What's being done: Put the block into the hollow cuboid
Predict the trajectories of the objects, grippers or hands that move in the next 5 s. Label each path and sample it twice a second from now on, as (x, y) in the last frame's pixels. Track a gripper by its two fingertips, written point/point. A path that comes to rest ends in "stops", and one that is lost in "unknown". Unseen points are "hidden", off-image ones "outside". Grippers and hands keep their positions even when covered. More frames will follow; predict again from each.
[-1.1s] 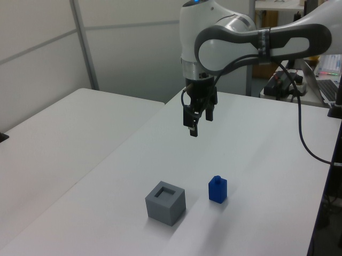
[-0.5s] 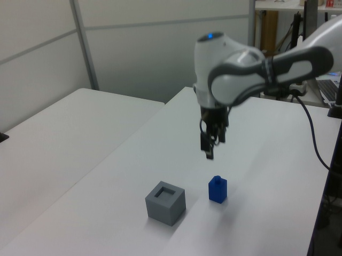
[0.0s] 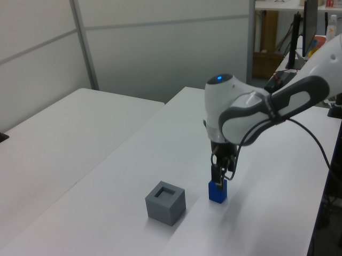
blue block: (217, 190) (217, 190) (214, 182) (195, 164) (167, 176) (164, 184) (163, 187) (163, 188) (164, 187) stops
gripper: (231, 171)/(221, 188) (229, 181)/(219, 198) (222, 179)/(217, 188) (201, 153)/(195, 162) (173, 170)/(166, 179) (172, 174)/(163, 183) (169, 182)/(159, 191) (169, 181)/(160, 190) (170, 178)/(162, 187) (172, 178)/(165, 188) (172, 180)/(164, 190)

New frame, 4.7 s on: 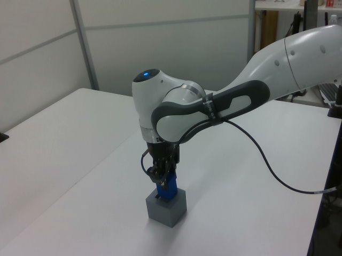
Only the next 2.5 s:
blue block: (167, 187) (166, 189) (165, 193) stops

